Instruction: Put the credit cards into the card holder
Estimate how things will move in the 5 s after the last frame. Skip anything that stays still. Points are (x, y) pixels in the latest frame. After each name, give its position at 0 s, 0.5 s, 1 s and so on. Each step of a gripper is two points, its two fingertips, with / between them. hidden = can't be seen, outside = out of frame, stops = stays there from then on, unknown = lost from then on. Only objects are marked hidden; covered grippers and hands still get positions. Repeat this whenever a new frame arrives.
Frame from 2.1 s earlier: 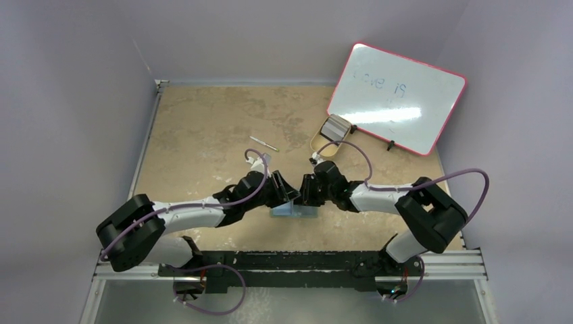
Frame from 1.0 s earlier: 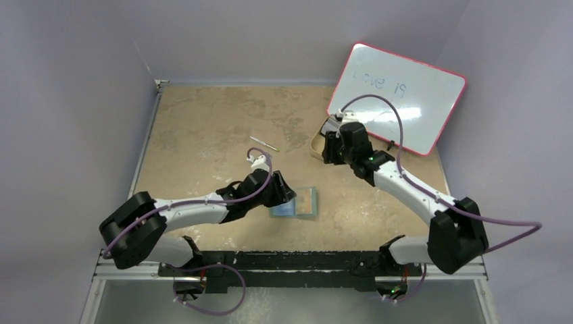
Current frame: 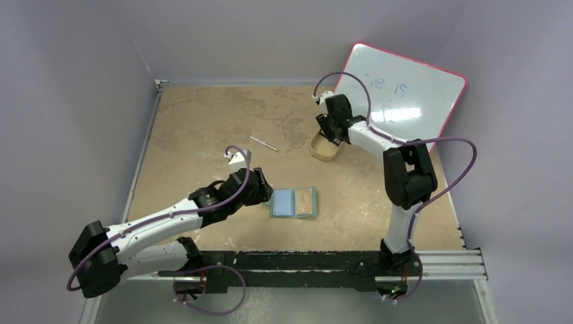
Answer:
white card with black stripe: hidden hidden hidden (332, 132) (333, 129) (321, 146) (299, 179) (299, 192) (300, 200) stops
robot's left gripper: (259, 192)/(271, 189) (257, 194)/(270, 192) (258, 195)/(271, 193) (258, 197)/(271, 194) (260, 197)/(272, 195) (259, 200)/(272, 198) (259, 203)/(271, 201) (261, 203)/(270, 202) (265, 202)/(267, 202) stops
robot's right gripper: (333, 133)/(345, 125) (335, 134)/(343, 128) (336, 132)/(341, 129) (339, 130)/(341, 128) (337, 127)/(337, 127) (324, 139)/(324, 139) (302, 181)/(302, 181) (301, 193)/(301, 193) (303, 202)/(303, 202) (300, 203)/(300, 203) (298, 205)/(298, 206)

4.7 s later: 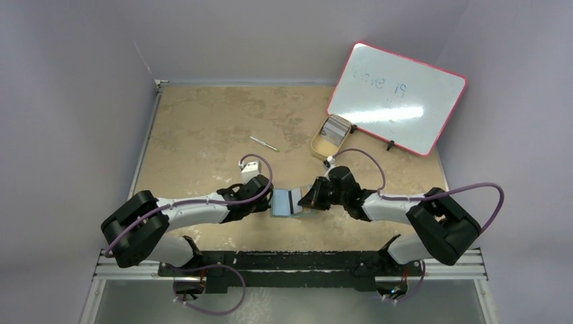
white card with black stripe: (295, 201) (297, 202) (298, 203) (298, 203) (301, 205) (304, 205) (303, 204) (298, 203) (292, 204) (288, 206) (284, 206)
robot's right gripper: (298, 203)/(298, 203) (297, 207)/(297, 207) (296, 206)/(296, 206) (294, 206)/(294, 206) (295, 206)/(302, 209) (301, 209)/(312, 211) (301, 205)/(312, 207) (294, 201)/(303, 201) (289, 203)/(297, 203) (294, 181)/(304, 180) (322, 134)/(335, 131)

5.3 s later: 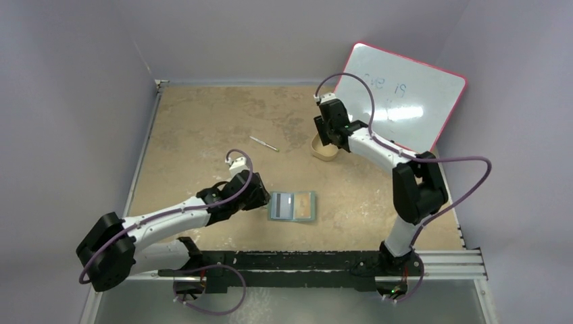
silver VIP card: hidden hidden hidden hidden hidden hidden (332, 132) (307, 155) (298, 162) (297, 167) (294, 171)
robot's left gripper: (259, 199)/(269, 196) (252, 198)/(266, 194) (251, 198)/(266, 194) (251, 198)/(266, 194) (251, 198)/(266, 194) (251, 197)/(266, 193) (253, 199)/(267, 195) (258, 187)/(271, 182) (269, 170)/(278, 164) (287, 164)/(290, 162) (288, 167)/(289, 167)
robot's right gripper: (328, 137)/(341, 132) (331, 133)/(342, 126) (333, 135)/(343, 128) (334, 134)/(342, 129) (335, 133)/(341, 129) (337, 131)/(340, 129) (335, 124)/(335, 124) (312, 147)/(312, 147) (307, 164)/(307, 164) (307, 165)/(307, 165) (306, 169)/(306, 169)

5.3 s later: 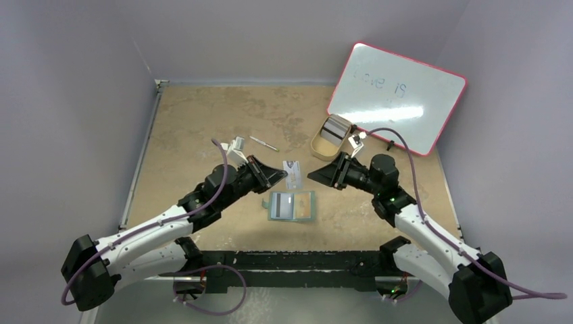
silver VIP card: (292, 175) (289, 193) (286, 205) stops
robot's left gripper: (285, 173)/(286, 172) (285, 192)/(286, 192) (284, 200)/(285, 200) stops
robot's right gripper: (309, 174)/(312, 175) (313, 184)/(319, 186) (304, 194)/(309, 195) (304, 200)/(308, 201) stops

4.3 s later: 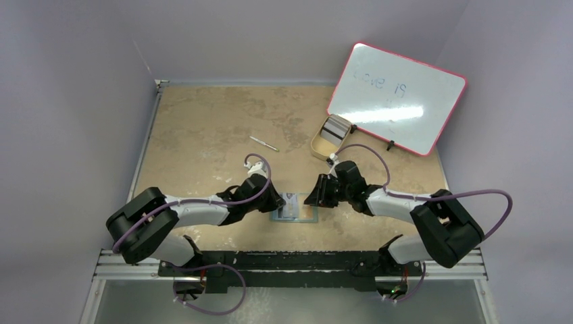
silver VIP card: (289, 205) (290, 206) (291, 206) (292, 206) (293, 206) (294, 206) (294, 206) (292, 206) (291, 206) (293, 207) (301, 209)
robot's left gripper: (284, 202)/(285, 202) (285, 203)/(286, 203) (285, 204)/(286, 203) (285, 204)/(286, 204) (286, 204)/(287, 204) (286, 202)/(287, 202) (289, 202)/(290, 202) (284, 200)/(285, 200) (285, 202)/(286, 202) (286, 203)/(287, 203) (294, 206)/(297, 205)

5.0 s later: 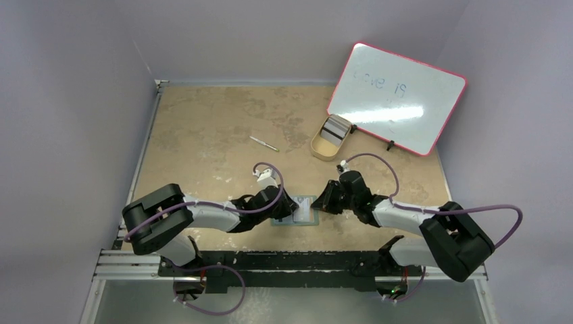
robot's left gripper: (294, 206)/(298, 205) (296, 207)/(302, 205) (302, 205)/(309, 203) (300, 205)/(307, 203) (304, 205)/(311, 203) (300, 204)/(309, 202) (288, 202)/(300, 200) (283, 202)/(296, 200) (282, 203)/(295, 201) (284, 203)/(297, 201) (287, 202)/(300, 200)
robot's right gripper: (311, 205)/(313, 206) (312, 205)/(314, 206) (313, 204)/(315, 205) (318, 206)/(322, 208) (316, 207)/(318, 208) (316, 207)/(319, 208) (315, 204)/(320, 206) (311, 200)/(316, 201) (300, 203)/(304, 204) stops

